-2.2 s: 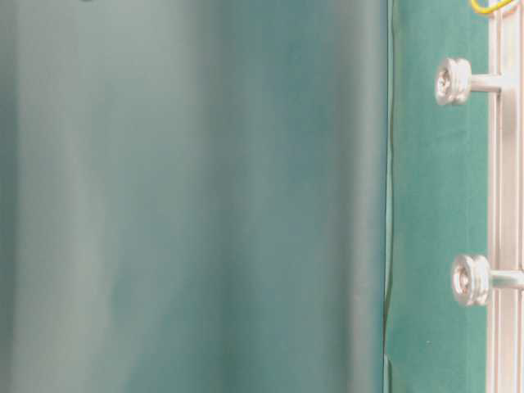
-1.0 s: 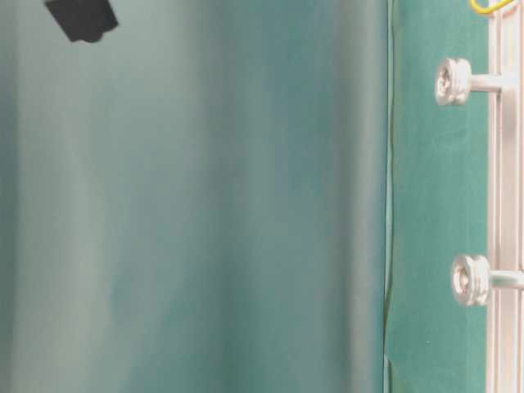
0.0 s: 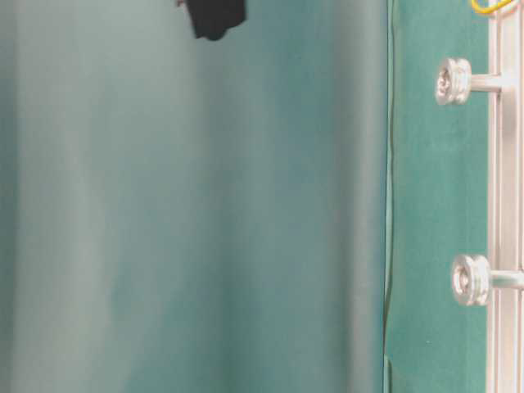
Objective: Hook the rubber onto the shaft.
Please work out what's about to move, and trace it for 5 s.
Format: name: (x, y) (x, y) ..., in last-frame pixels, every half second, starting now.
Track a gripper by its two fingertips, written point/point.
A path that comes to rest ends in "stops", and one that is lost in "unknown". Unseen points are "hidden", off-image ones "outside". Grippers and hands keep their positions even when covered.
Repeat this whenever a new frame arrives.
orange rubber band: (491, 5) (491, 5) (491, 5) (491, 5) (494, 8) (497, 12) (496, 10) (482, 11) (429, 20) (371, 27) (360, 35)

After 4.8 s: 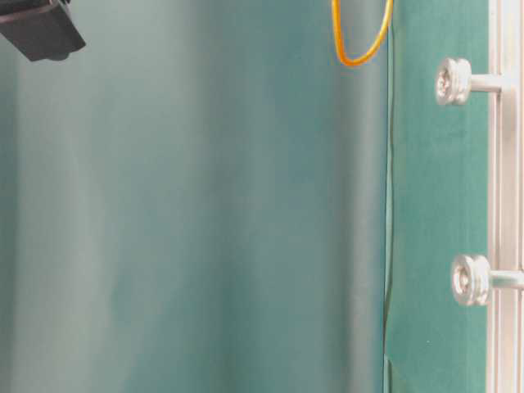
orange rubber band: (361, 28) (357, 46) (354, 64) (355, 70) (356, 70) (375, 67) (397, 67) (405, 70) (407, 70) (410, 69) (420, 66)
black robot gripper: outside outside (346, 29)/(344, 40) (350, 41)/(347, 52) (350, 41)/(347, 52) (372, 35)/(370, 46) (398, 36)/(396, 47) (405, 39)/(403, 51) (407, 38)/(405, 49) (412, 33)/(409, 45) (428, 20)/(425, 31)

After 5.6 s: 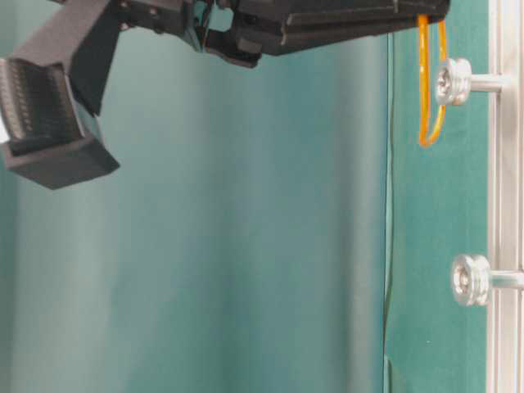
orange rubber band: (432, 61) (436, 56) (433, 57) (433, 56) (432, 54) (426, 93) (421, 128) (423, 149) (427, 164) (434, 170) (440, 176)
black robot gripper: (448, 4)/(444, 13) (454, 0)/(450, 3) (453, 3)/(449, 8) (453, 20)/(450, 20) (453, 36)/(450, 33) (434, 124)/(434, 117) (418, 204)/(420, 193) (413, 247)/(415, 237) (418, 278)/(419, 268) (435, 293)/(436, 283) (450, 306)/(452, 297)

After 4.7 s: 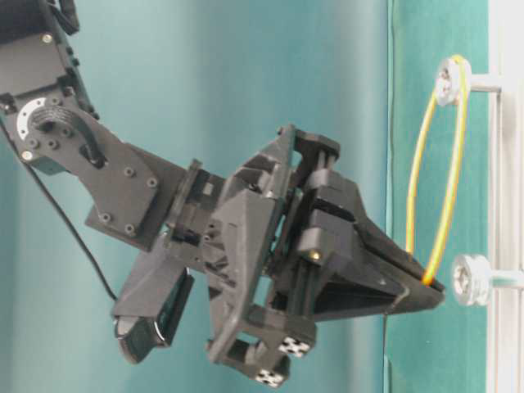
orange rubber band: (436, 172) (440, 176) (442, 178) (444, 180) (452, 183) (459, 186) (461, 186) (464, 184) (469, 182) stops
black robot gripper: (441, 299)/(442, 289) (451, 308)/(452, 298) (454, 312)/(455, 303) (458, 316)/(459, 306) (476, 320)/(477, 311) (490, 328)/(490, 318) (494, 329)/(494, 319) (503, 324)/(503, 314) (516, 303)/(515, 292) (516, 249)/(515, 239) (518, 220)/(514, 203)

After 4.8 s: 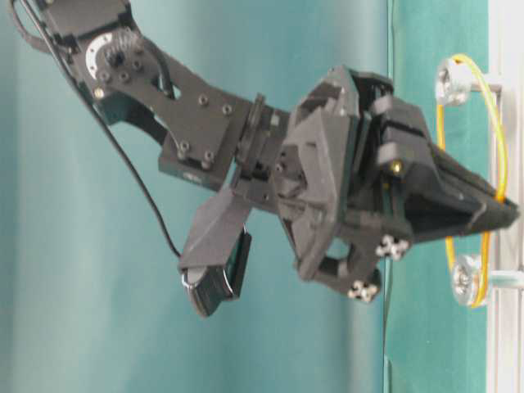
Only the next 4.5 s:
black robot gripper: (517, 217)/(515, 208) (519, 224)/(512, 196) (522, 231)/(510, 184) (515, 238)/(499, 176) (459, 235)/(448, 176) (368, 206)/(368, 155) (335, 179)/(333, 140) (319, 150)/(316, 137) (293, 127)/(295, 122) (225, 120)/(227, 115)

